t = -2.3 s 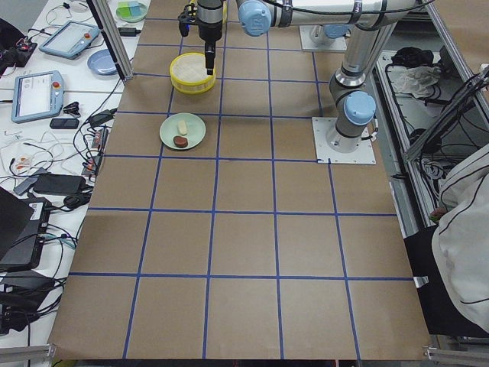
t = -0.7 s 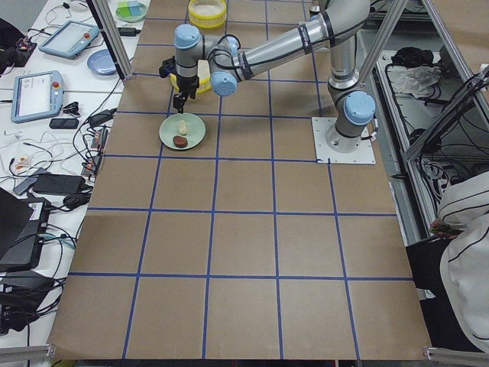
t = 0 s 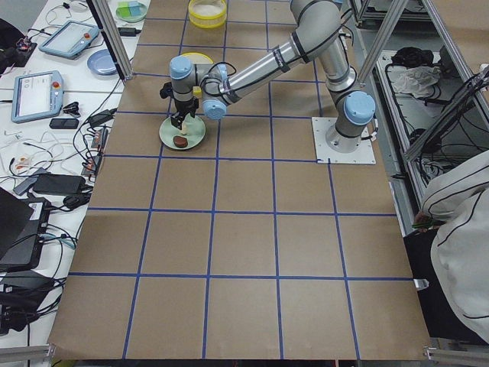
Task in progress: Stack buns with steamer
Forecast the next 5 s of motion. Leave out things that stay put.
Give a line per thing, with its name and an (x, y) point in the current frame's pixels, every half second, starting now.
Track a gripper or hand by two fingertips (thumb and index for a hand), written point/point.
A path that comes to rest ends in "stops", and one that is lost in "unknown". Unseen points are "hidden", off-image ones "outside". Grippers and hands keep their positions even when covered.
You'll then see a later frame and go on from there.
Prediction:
pale yellow bun: (182, 127) (178, 121) (174, 114) (180, 88) (185, 71) (188, 74) (192, 77) hidden hidden hidden hidden
yellow steamer basket: (208, 11) (208, 11) (208, 11) (209, 11) (209, 10) (205, 10) (201, 10) (197, 27) (192, 49) (191, 56) (190, 59)
human hand on the right: (421, 221)/(415, 221) (418, 205)/(411, 204) (414, 189)/(408, 187) (414, 195)/(408, 193) (418, 199)/(413, 195) (433, 196)/(429, 192) (448, 193)/(445, 188) outside outside outside outside
robot's left gripper: (181, 129)/(193, 117) (179, 131)/(187, 124) (173, 115)/(174, 114) (176, 83)/(176, 82) (189, 70)/(188, 68) (195, 77)/(191, 63) (182, 87)/(182, 71) (174, 112)/(178, 97) (171, 137)/(181, 123) (175, 145)/(184, 132) (180, 145)/(184, 138)
robot's right gripper: outside (207, 3)/outside (207, 4)/(206, 1) (208, 3)/(208, 2) (207, 1)/outside outside (201, 2)/(201, 1) (201, 21)/(202, 21) (202, 39)/(203, 38) (200, 47)/(201, 46) (200, 48)/(201, 47)

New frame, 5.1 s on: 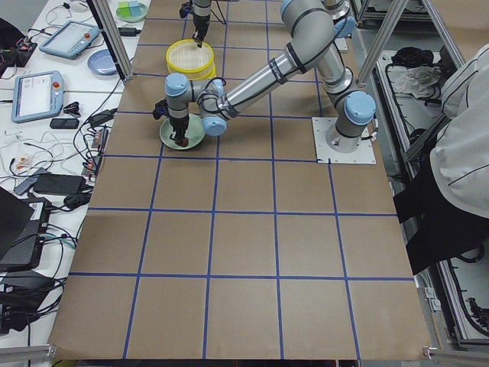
brown bun: (181, 141) (177, 125) (172, 93) (171, 82) (171, 77) (170, 73) stops
yellow steamer basket: (193, 73) (193, 73) (194, 75) (196, 76) (200, 78) (203, 80) stops
yellow steamer basket: (190, 60) (191, 62) (193, 63) (196, 64) (200, 65) (203, 66) stops
robot's left gripper: (180, 144)/(183, 139) (177, 129)/(178, 127) (173, 95)/(173, 94) (172, 82)/(172, 81) (172, 78)/(172, 76) stops
robot's right gripper: (200, 48)/(201, 47) (200, 50)/(203, 47) (201, 52)/(204, 48) (206, 58)/(209, 53) (210, 57)/(212, 55) (212, 55)/(213, 54) (212, 55)/(212, 54) (212, 55)/(212, 54) (211, 57)/(214, 51) (205, 53)/(209, 46) (202, 52)/(206, 45)

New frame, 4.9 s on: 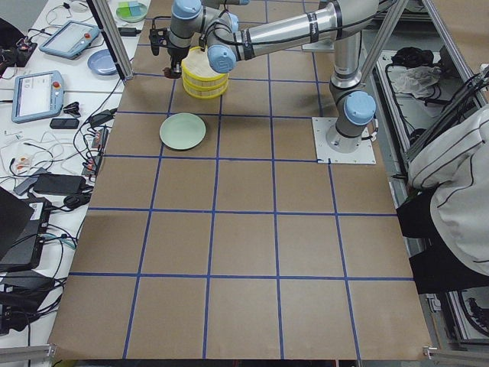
brown bun: (172, 73) (172, 71) (172, 68) (172, 67) (172, 68) (173, 67) (177, 61) (196, 46) (204, 48) (205, 51) (205, 53)
yellow steamer basket: (205, 67) (204, 63) (203, 59) stops
robot's left gripper: (173, 75)/(173, 73) (173, 73)/(173, 71) (173, 71)/(173, 69) (173, 70)/(173, 68) (174, 70)/(173, 68) (174, 70)/(173, 68) (178, 63)/(177, 61) (196, 48)/(195, 46) (207, 50)/(203, 44) (208, 53)/(198, 36) (204, 51)/(196, 34)
robot's right gripper: (203, 52)/(207, 45) (199, 50)/(204, 42) (196, 47)/(202, 36) (194, 39)/(200, 29) (194, 40)/(199, 30) (194, 28)/(198, 18) outside outside stops

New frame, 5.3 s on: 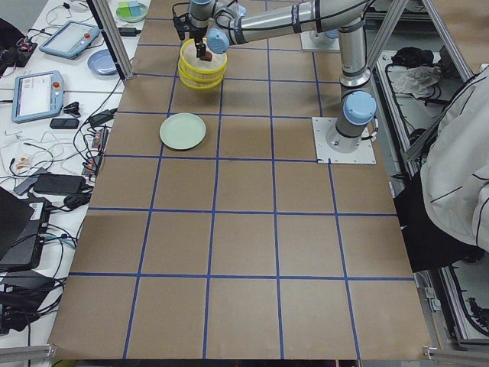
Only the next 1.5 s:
robot's left gripper: (195, 62)/(189, 45) (191, 79)/(189, 64) (209, 75)/(208, 60) (216, 69)/(215, 54)

